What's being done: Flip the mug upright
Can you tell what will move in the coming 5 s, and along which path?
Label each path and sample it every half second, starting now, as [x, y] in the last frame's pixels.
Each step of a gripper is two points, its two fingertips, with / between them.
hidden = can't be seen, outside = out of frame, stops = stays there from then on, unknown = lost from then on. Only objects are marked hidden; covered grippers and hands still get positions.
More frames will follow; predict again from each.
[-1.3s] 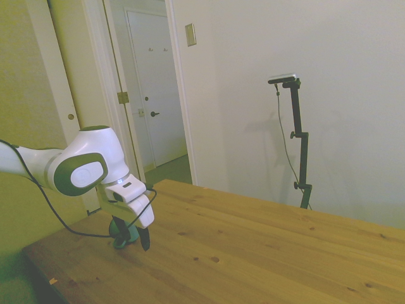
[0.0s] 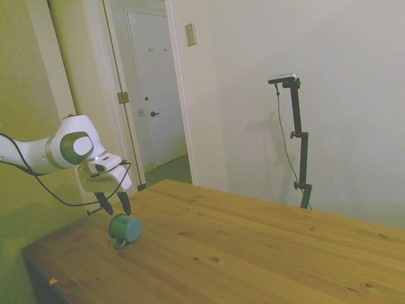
teal mug: [125, 231] [125, 231] [125, 231] [125, 231] [125, 231] [124, 230] [121, 228] [122, 221] [131, 214] [149, 214] [175, 219]
gripper: [128, 213]/[112, 212] [119, 213]/[107, 217] [121, 216]/[113, 223] [126, 217]/[120, 224] [129, 218]/[124, 226] [131, 222]/[126, 229] [130, 223]/[127, 227] [127, 215]/[126, 215] [135, 208]/[135, 208] [159, 215]/[159, 215] [189, 221]/[189, 221]

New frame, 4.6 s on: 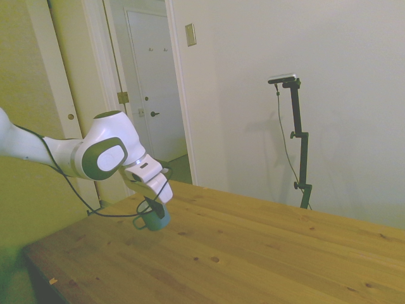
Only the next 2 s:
teal mug: [153, 215] [180, 220] [185, 234] stops
gripper: [165, 215]/[165, 215] [191, 223]/[191, 223] [195, 237]/[195, 237] [194, 239]/[194, 239] [177, 213]/[171, 209]

